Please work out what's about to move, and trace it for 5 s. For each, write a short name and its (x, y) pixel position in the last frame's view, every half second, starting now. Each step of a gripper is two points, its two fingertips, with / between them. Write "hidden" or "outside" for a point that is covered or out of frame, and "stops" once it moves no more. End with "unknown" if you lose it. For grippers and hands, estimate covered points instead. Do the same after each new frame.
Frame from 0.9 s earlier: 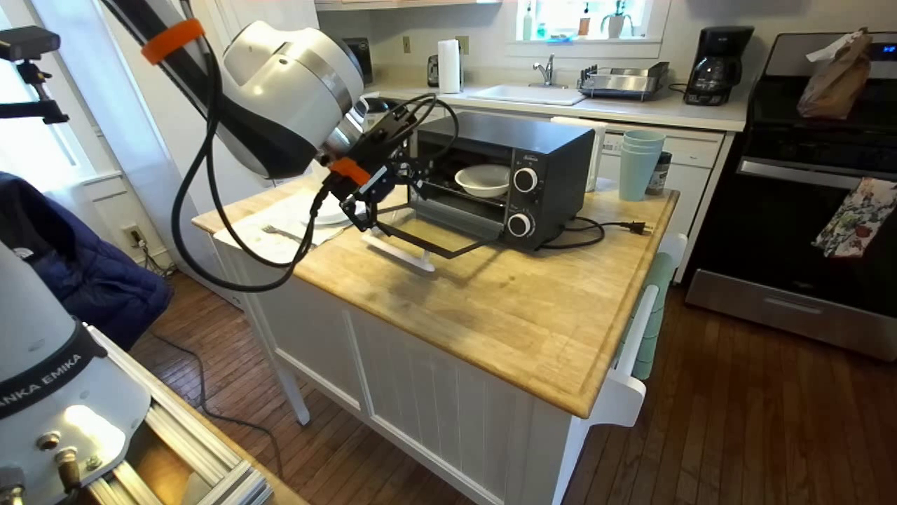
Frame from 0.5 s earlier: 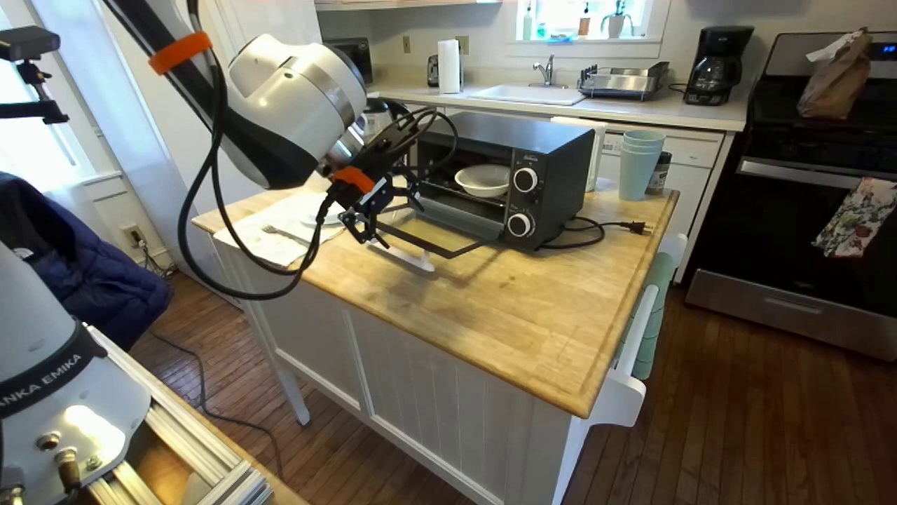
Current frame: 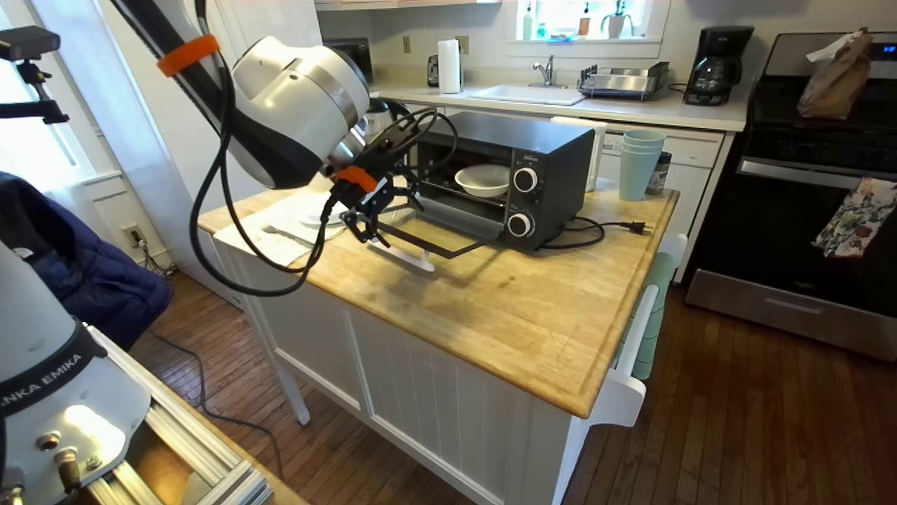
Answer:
glass toaster oven door: (428, 230) (428, 230) (428, 230) (428, 230) (428, 230) (428, 230) (428, 230) (428, 228) (428, 220) (429, 215) (430, 210)
gripper: (418, 211)/(388, 244) (420, 206)/(391, 240) (420, 214)/(389, 246) (421, 225)/(387, 254) (426, 215)/(392, 243) (428, 214)/(394, 240) (430, 216)/(397, 242) (430, 214)/(398, 241) (440, 194)/(410, 222) (444, 173)/(415, 203) (445, 169)/(416, 199)

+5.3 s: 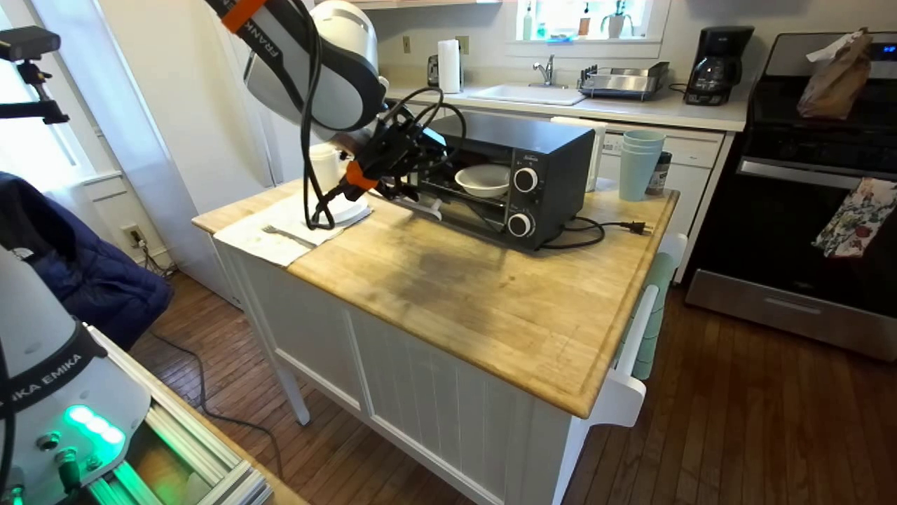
glass toaster oven door: (430, 206) (431, 205) (432, 204) (434, 202) (435, 200) (437, 199) (440, 197) (448, 189) (457, 185) stops
gripper: (448, 169)/(417, 197) (451, 171)/(418, 194) (453, 165)/(419, 192) (451, 155)/(422, 188) (450, 147)/(423, 182) (449, 143)/(425, 179) (448, 139)/(426, 175) (447, 114)/(426, 151) (451, 110)/(429, 148) (455, 116)/(426, 150) (454, 129)/(413, 154)

